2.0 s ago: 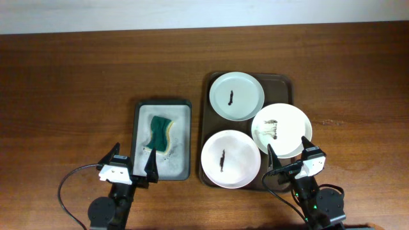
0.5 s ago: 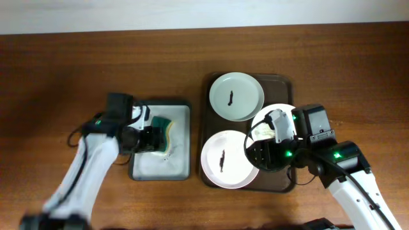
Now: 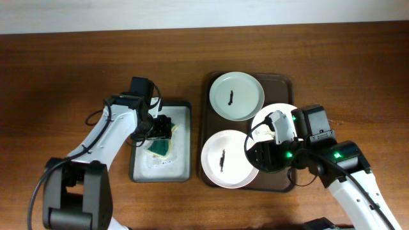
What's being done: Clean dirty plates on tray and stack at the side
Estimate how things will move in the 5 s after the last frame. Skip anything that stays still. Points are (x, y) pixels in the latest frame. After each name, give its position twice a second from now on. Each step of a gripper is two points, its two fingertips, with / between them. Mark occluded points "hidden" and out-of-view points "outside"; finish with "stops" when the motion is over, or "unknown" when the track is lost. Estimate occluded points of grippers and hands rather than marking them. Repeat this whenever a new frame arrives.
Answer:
green and yellow sponge: (162, 142) (162, 146) (163, 149) (177, 131) (224, 147) (213, 147) (210, 147) (154, 146) (157, 150) stops
pale pink plate: (231, 159) (231, 159) (231, 159) (231, 159) (229, 153) (229, 151) (230, 149) (246, 139) (245, 129) (248, 126) (263, 122)
cream white plate: (281, 130) (281, 130) (281, 130) (281, 130) (282, 128) (284, 127) (290, 124) stops
robot's left gripper: (149, 134)/(169, 133) (153, 136)/(167, 136) (154, 142)/(173, 143) (174, 131)/(174, 131) (225, 146)/(225, 146) (207, 145)/(207, 145) (205, 145)/(205, 145) (150, 142)/(159, 141) (138, 140)/(169, 136) stops
robot's right gripper: (247, 155)/(263, 151) (248, 159)/(264, 156) (251, 163)/(267, 160) (255, 161)/(266, 162) (255, 157)/(256, 157) (256, 157)/(257, 157) (257, 156)/(257, 156) (282, 141)/(282, 141) (274, 128)/(274, 128) (276, 126)/(276, 126) (270, 125)/(270, 125)

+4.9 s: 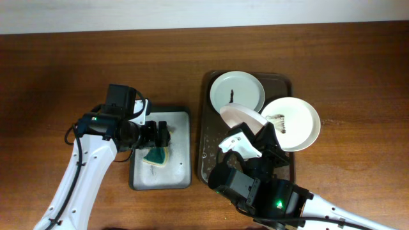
green and yellow sponge: (157, 150) (157, 150) (157, 150) (157, 150) (157, 150) (157, 150) (157, 151) (156, 153) (157, 153) (160, 153) (190, 123)
pale pink plate: (247, 122) (331, 124) (360, 132) (358, 137) stops
cream white plate: (290, 124) (290, 124) (290, 124) (277, 133) (259, 143) (250, 148) stops
robot's left gripper: (138, 140)/(169, 136) (138, 140)/(169, 136) (138, 140)/(169, 136) (139, 140)/(169, 136) (138, 140)/(169, 136) (138, 140)/(169, 136) (145, 142)/(168, 141) (148, 149)/(164, 147) (148, 144)/(162, 142) (158, 147)/(160, 146) (185, 121)/(185, 121)
robot's right gripper: (270, 125)/(270, 125) (353, 132)/(353, 132) (349, 112)/(357, 125) (316, 133)/(316, 133) (272, 145)/(282, 146) (267, 130)/(296, 132) (272, 146)/(294, 146) (273, 148)/(293, 148) (273, 148)/(293, 149) (273, 148)/(293, 149) (271, 144)/(282, 146)

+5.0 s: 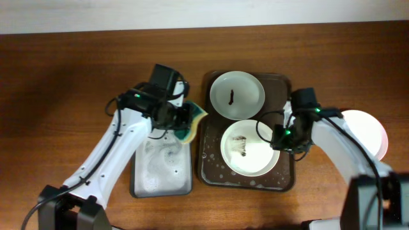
green and yellow sponge: (190, 123) (248, 138) (230, 141) (183, 128) (161, 151) stops
cream white plate: (250, 148) (246, 144) (241, 145) (260, 145) (252, 128) (254, 126) (255, 124) (253, 123) (268, 125) (310, 129) (351, 134)
robot's left gripper: (185, 121)/(185, 121) (245, 136)/(245, 136) (215, 134)/(215, 134) (183, 118)/(183, 118) (158, 147)/(158, 147) (157, 147)/(158, 147) (158, 147)/(158, 147) (152, 150)/(158, 149) (145, 143)/(175, 139) stops
robot's right gripper: (271, 144)/(282, 146) (272, 147)/(272, 147) (266, 151)/(267, 151) (290, 149)/(290, 149) (282, 129)/(282, 129) (280, 126)/(280, 126) (280, 126)/(280, 126) (280, 126)/(280, 126) (278, 130)/(279, 130) (381, 152)/(381, 152) (276, 98)/(288, 99)

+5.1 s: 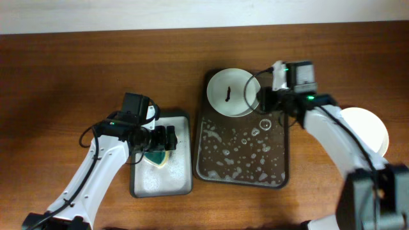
green and yellow sponge: (158, 152) (158, 152) (158, 152) (165, 147) (169, 134) (174, 121) (231, 124) (244, 133) (230, 131) (226, 132) (184, 128)
pale blue plate: (234, 92) (243, 119) (247, 142) (247, 142) (247, 142) (247, 142) (248, 141) (246, 139) (242, 139) (240, 144) (250, 140)
robot's left gripper: (146, 143)/(175, 139) (146, 142)/(175, 139) (146, 142)/(175, 139) (166, 137)/(166, 137) (152, 155)/(164, 154) (167, 133)/(167, 133) (233, 131)/(233, 131) (235, 141)/(235, 141) (247, 132)/(247, 132) (219, 130)/(219, 130) (148, 130)/(148, 130)
robot's right gripper: (257, 95)/(270, 94) (270, 117)/(270, 117) (268, 138)/(278, 139) (271, 139)/(280, 139) (271, 139)/(279, 139) (275, 138)/(284, 139) (272, 143)/(272, 143) (270, 144)/(270, 144) (270, 146)/(270, 146) (267, 147)/(267, 147) (288, 132)/(289, 132)

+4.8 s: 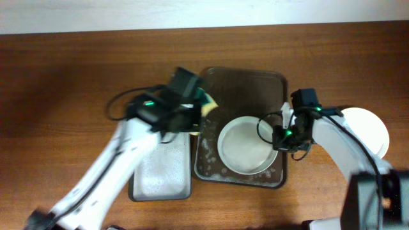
green and yellow sponge: (203, 110) (156, 156) stops
pale blue plate: (247, 145) (253, 132) (251, 124) (252, 123) (253, 123) (253, 122) (254, 122) (256, 124) (251, 124) (313, 129) (361, 133)
robot's left gripper: (192, 119)/(193, 119) (141, 153)/(162, 148) (136, 148)/(167, 142) stops
robot's right gripper: (276, 146)/(276, 146) (284, 128)/(284, 128) (275, 126)/(275, 126) (276, 125)/(276, 125) (276, 125)/(276, 125) (276, 124)/(276, 123) (276, 125)/(276, 125) (276, 125)/(276, 125) (273, 123)/(273, 123) (319, 129)/(320, 129) (373, 148)/(382, 164)

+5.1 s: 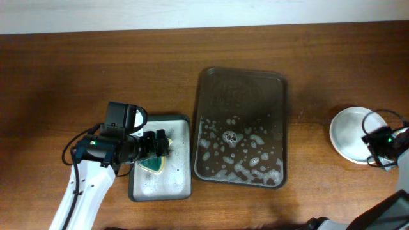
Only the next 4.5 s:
pale pink plate: (359, 137) (362, 136) (364, 135) stops
dark brown tray: (242, 127) (242, 127) (243, 125) (246, 121) stops
robot's left gripper: (136, 148)/(167, 142) (136, 148)/(167, 142) (136, 148)/(167, 142) (136, 148)/(167, 142) (136, 148)/(167, 142) (136, 148)/(167, 142) (136, 148)/(167, 142) (131, 142)/(163, 137) (119, 139)/(154, 147) (118, 143)/(152, 148)
robot's right gripper: (364, 138)/(373, 152) (293, 142)/(302, 146) (287, 152)/(288, 152) (292, 145)/(309, 147) (283, 145)/(315, 136) (280, 147)/(315, 139) (275, 144)/(308, 136) stops

